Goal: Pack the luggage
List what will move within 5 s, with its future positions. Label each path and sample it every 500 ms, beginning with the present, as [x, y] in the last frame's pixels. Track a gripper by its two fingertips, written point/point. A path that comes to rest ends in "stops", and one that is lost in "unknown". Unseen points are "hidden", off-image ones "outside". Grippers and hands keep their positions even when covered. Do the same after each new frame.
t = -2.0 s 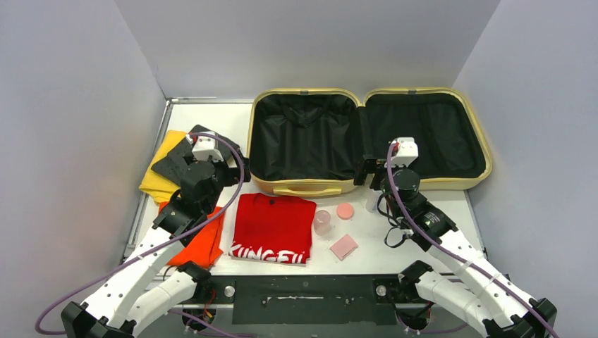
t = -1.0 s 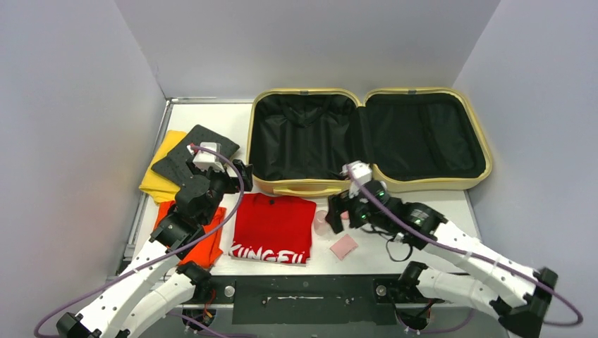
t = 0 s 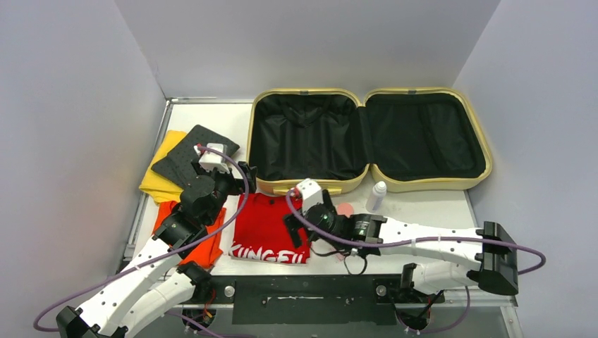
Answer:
translucent pink container: hidden hidden hidden hidden [322, 183] [339, 137] [326, 110] [332, 111] [335, 121] [337, 132] [339, 133]
robot's left gripper: [226, 164]/[255, 166] [219, 170]/[247, 167] [225, 197]/[251, 190] [226, 199]/[251, 192] [224, 196]/[250, 189] [204, 172]/[233, 166] [204, 175]/[234, 170] [208, 175]/[237, 171] [211, 176]/[240, 172] stops
robot's right gripper: [288, 231]/[312, 215] [277, 220]/[301, 207] [308, 216]/[335, 208] [313, 220]/[333, 215] [317, 206]/[330, 203] [341, 124]/[350, 129] [325, 97]/[333, 103] [334, 100]/[346, 103] [333, 120]/[344, 122] [327, 125]/[347, 127] [329, 126]/[346, 128]

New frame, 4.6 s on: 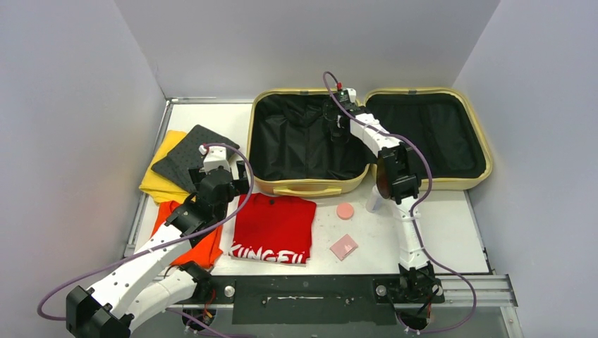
robot's right gripper: [327, 127]/[346, 130] [331, 125]/[346, 128] [334, 123]/[345, 125] [336, 129]/[347, 129] [330, 131]/[349, 131] [333, 128]/[345, 129] [337, 113]/[348, 114] [336, 125]/[347, 126] [336, 120]/[348, 121] [309, 155]/[322, 148] [320, 216]/[332, 210]

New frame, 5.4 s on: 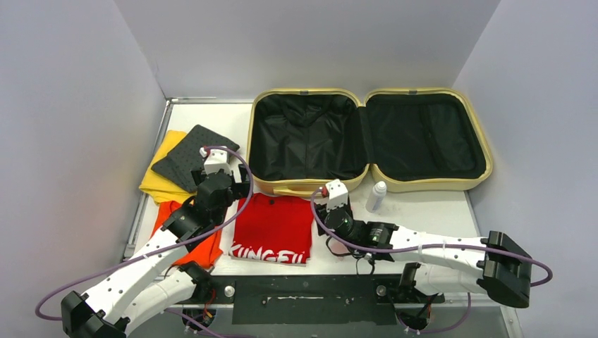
robot's right gripper: [317, 216]/[329, 211] [342, 116]/[355, 118] [334, 110]/[345, 112] [332, 108]/[343, 110] [328, 110]/[348, 114] [332, 78]/[357, 83] [296, 173]/[321, 161] [370, 170]/[399, 175] [373, 187]/[398, 194] [373, 192]/[384, 195] [366, 155]/[379, 155]

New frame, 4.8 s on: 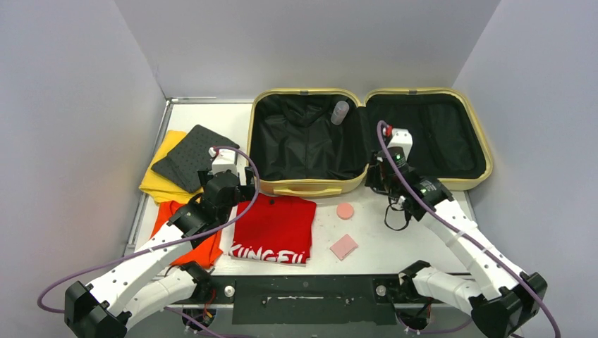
translucent pink container: [340, 112] [340, 112] [340, 112] hidden hidden [328, 118] hidden hidden hidden [335, 121] hidden
white spray bottle: hidden [352, 155] [344, 149] [344, 150] [341, 149] stops
robot's right gripper: [371, 175]/[383, 176] [347, 145]/[358, 145] [339, 140]/[350, 139] [339, 141]/[349, 141] [338, 136]/[354, 137] [338, 134]/[353, 134] [320, 111]/[339, 111] [321, 119]/[337, 119] [332, 125]/[338, 125] [327, 116]/[348, 120] [327, 108]/[345, 118]

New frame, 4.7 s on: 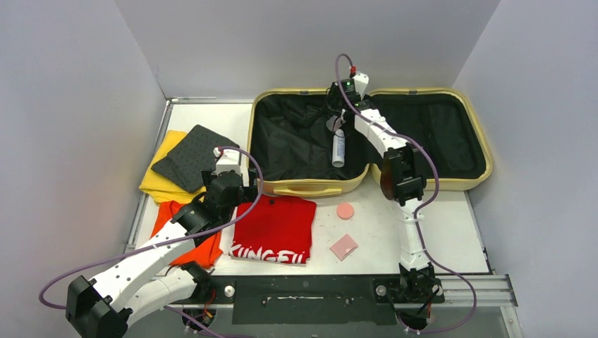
robot's left gripper: [225, 183]/[253, 183] [225, 183]/[253, 183] [226, 184]/[254, 184] [226, 183]/[254, 183] [227, 183]/[254, 184] [228, 183]/[255, 184] [221, 180]/[249, 179] [217, 180]/[245, 177] [226, 204]/[250, 196] [230, 216]/[252, 205] [231, 214]/[253, 203]
robot's right gripper: [329, 104]/[349, 112] [324, 114]/[343, 123] [330, 122]/[342, 126] [328, 122]/[341, 121] [330, 122]/[350, 120] [321, 111]/[344, 109] [314, 170]/[338, 160] [309, 230]/[329, 221] [293, 223]/[314, 224] [299, 225]/[313, 228] [295, 239]/[312, 241]

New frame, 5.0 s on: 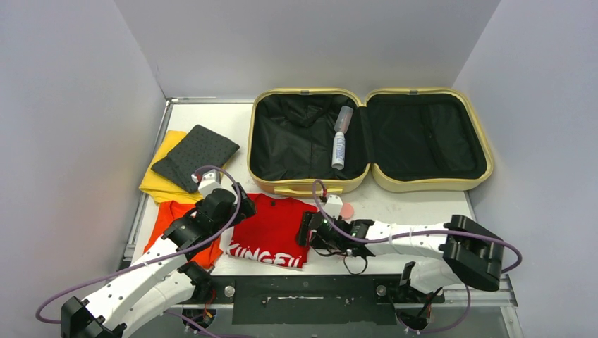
folded red shirt with white lettering: [271, 231] [268, 232] [265, 234] [262, 240] [263, 241] [263, 253] [262, 259] [261, 259] [270, 256] [294, 250] [296, 248]
robot's left gripper: [230, 214]/[253, 203] [228, 212]/[251, 201] [225, 209]/[248, 199] [226, 210]/[249, 199] [225, 209]/[248, 198] [226, 210]/[249, 199] [235, 216]/[257, 207] [236, 220]/[254, 210] [235, 229]/[253, 219] [237, 228]/[255, 219] [246, 228]/[264, 219]
robot's right gripper: [297, 238]/[315, 240] [304, 203]/[320, 206] [297, 225]/[302, 225] [297, 233]/[318, 232] [293, 222]/[309, 216] [292, 248]/[299, 245] [300, 242]/[320, 239] [275, 243]/[295, 236] [273, 244]/[277, 243] [315, 237]/[316, 237] [305, 235]/[321, 235]

